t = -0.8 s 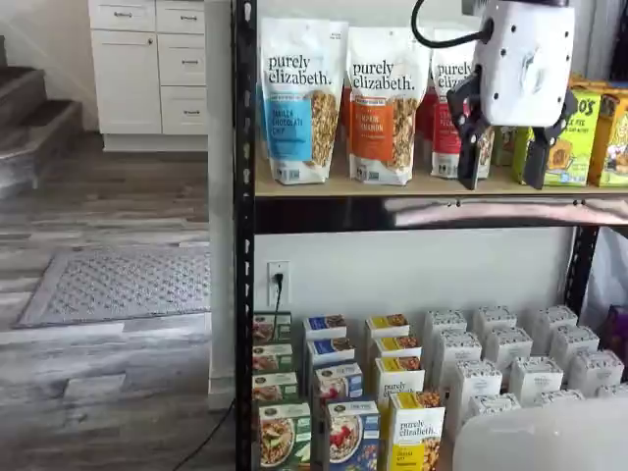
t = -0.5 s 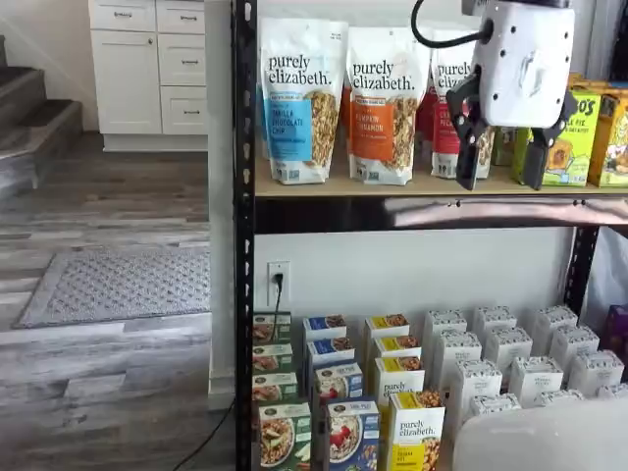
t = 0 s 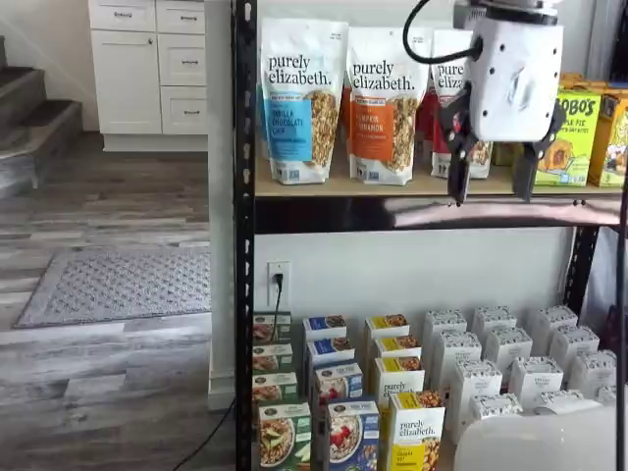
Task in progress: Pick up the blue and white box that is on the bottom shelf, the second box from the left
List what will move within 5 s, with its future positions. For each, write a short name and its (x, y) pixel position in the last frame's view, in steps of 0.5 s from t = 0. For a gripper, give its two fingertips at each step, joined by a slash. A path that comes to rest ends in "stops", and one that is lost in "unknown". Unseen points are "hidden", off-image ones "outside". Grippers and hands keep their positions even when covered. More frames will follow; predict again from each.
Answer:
white gripper with black fingers: (459, 203)/(526, 200) (436, 240)/(499, 236) (418, 274)/(477, 269) (400, 306)/(456, 301) (385, 330)/(437, 327) (371, 353)/(421, 350) (355, 379)/(403, 376) (340, 402)/(387, 399) (337, 414)/(383, 410) (339, 417)/(383, 412) (339, 419)/(383, 414)

